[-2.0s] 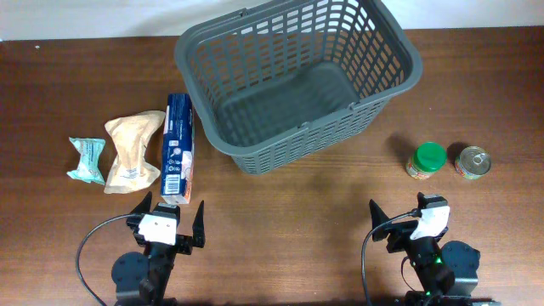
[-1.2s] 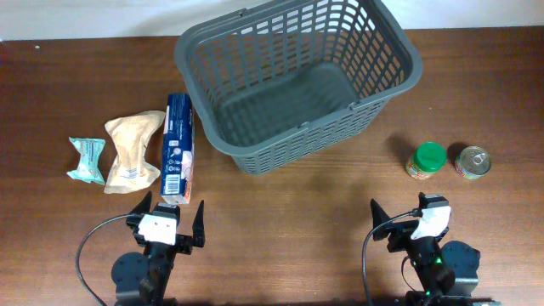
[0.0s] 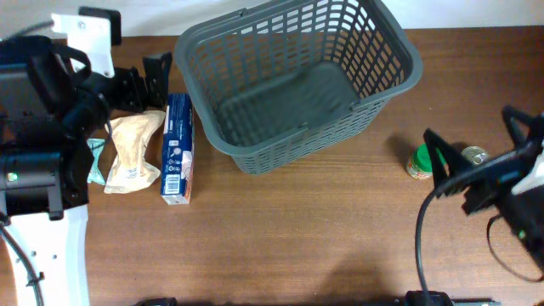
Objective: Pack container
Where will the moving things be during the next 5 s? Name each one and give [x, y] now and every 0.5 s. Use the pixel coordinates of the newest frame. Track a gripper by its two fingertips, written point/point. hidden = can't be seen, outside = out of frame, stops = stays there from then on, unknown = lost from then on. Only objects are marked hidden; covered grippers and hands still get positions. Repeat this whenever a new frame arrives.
robot's left gripper: [110, 48]/[167, 55] [107, 28]/[165, 37] [163, 58]/[163, 58] [227, 97]/[227, 97] [264, 171]/[264, 171] [253, 183]/[253, 183] [258, 192]/[258, 192] [260, 185]/[260, 185] [254, 173]/[254, 173] [253, 166]/[253, 166] [259, 170]/[259, 170]
robot's right gripper: [432, 128]/[496, 107] [405, 53]/[454, 48] [424, 40]/[435, 42] [433, 31]/[433, 31] [449, 22]/[450, 22] [423, 31]/[423, 31] [404, 30]/[404, 30] [393, 48]/[393, 48] [391, 53]/[391, 53] [391, 62]/[391, 62] [389, 73]/[389, 73]

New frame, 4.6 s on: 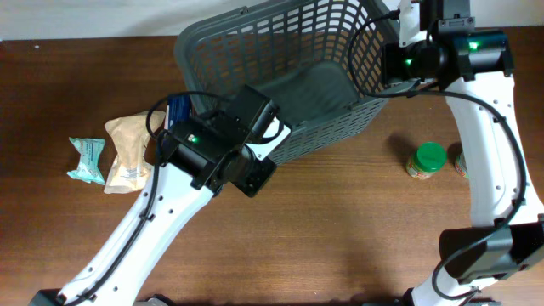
grey plastic basket: [298, 82] [302, 77] [305, 72] [309, 68] [313, 67] [313, 67] [309, 67] [302, 67] stops
robot's left gripper: [253, 168]/[253, 168] [261, 167]/[261, 167] [243, 141]/[243, 141] [238, 124]/[238, 124] [211, 130]/[211, 130] [119, 121]/[131, 121] [112, 122]/[125, 122] [118, 124]/[130, 124] [108, 123]/[145, 122] [136, 136]/[170, 139] [165, 147]/[199, 156]
robot's right gripper: [390, 63]/[390, 63] [390, 73]/[390, 73] [390, 75]/[390, 75] [391, 85]/[391, 85] [409, 25]/[409, 25] [482, 37]/[483, 37] [430, 41]/[430, 41] [406, 36]/[406, 36] [430, 35]/[430, 35] [501, 25]/[541, 48] [499, 25]/[540, 50]

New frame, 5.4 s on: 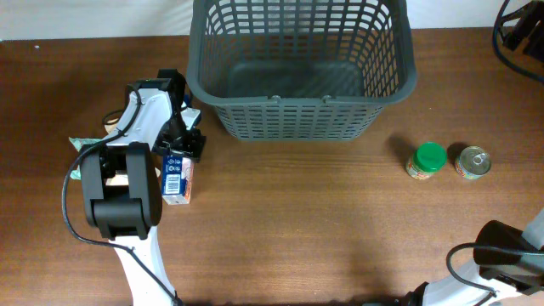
long blue tissue pack: [178, 149] [139, 110] [213, 75] [287, 40] [310, 35] [294, 71] stops
robot's left gripper: [171, 155]/[195, 160] [138, 100]/[144, 100] outside/[233, 2] [300, 17]/[299, 24] [290, 38]/[290, 45] [281, 14]/[295, 53] [188, 36]/[229, 70] [70, 89]/[117, 76] [104, 148]/[142, 137] [115, 160]/[149, 153] [116, 151]/[147, 147]

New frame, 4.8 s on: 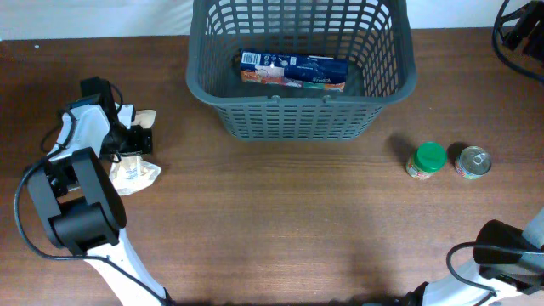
tan pouch: [129, 153] [129, 153] [126, 143] [115, 24] [227, 48] [317, 71] [316, 84] [315, 89] [313, 94] stops
robot's left gripper: [115, 155]/[149, 151] [118, 154]/[149, 150] [127, 141]/[127, 141] outside outside [318, 67]/[318, 67] [320, 77]/[322, 90] [247, 9]/[280, 44] [95, 70]/[139, 72] [66, 155]/[97, 145] [76, 162]/[106, 157]

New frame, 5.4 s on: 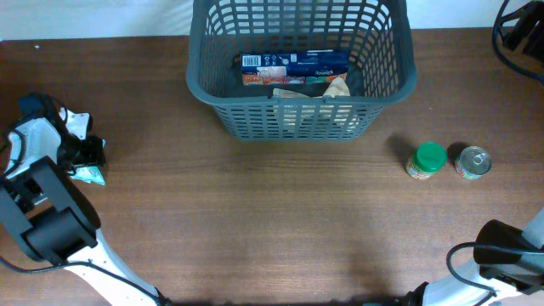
small teal packet: [87, 161] [61, 110] hidden [267, 60] [262, 83] [258, 86] stops
robot's left gripper: [82, 163]/[105, 160] [65, 111]/[67, 111] outside [267, 54]/[267, 56] [259, 79]/[259, 80] [246, 4]/[269, 45] outside/[101, 13] [62, 69]/[106, 66] stops
robot's right gripper: [499, 25]/[540, 50] [499, 25]/[540, 50] [499, 25]/[540, 50] [499, 25]/[540, 50] [499, 25]/[540, 50] [499, 25]/[540, 50] [499, 25]/[540, 50] [510, 31]/outside [472, 114]/[505, 140] [467, 138]/[498, 163] [456, 154]/[486, 178]

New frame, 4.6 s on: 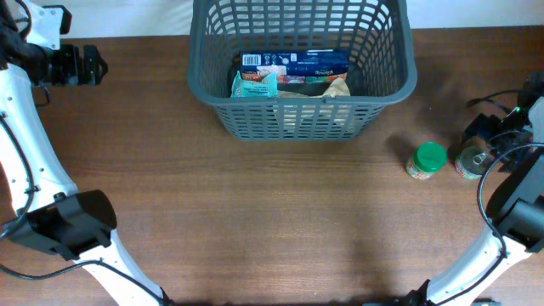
small tin can: [473, 162] [473, 162] [473, 162] [472, 163] [476, 146] [467, 63] [329, 33] [334, 74] [332, 84] stops
robot's right gripper: [465, 143]/[496, 168] [453, 155]/[483, 179] [454, 155]/[483, 179] [459, 159]/[477, 174] [461, 157]/[480, 173] [450, 29]/[480, 35] [313, 41]/[337, 29] [325, 70]/[348, 65] [334, 42]/[370, 36] [507, 42]/outside [418, 124]/[452, 140]

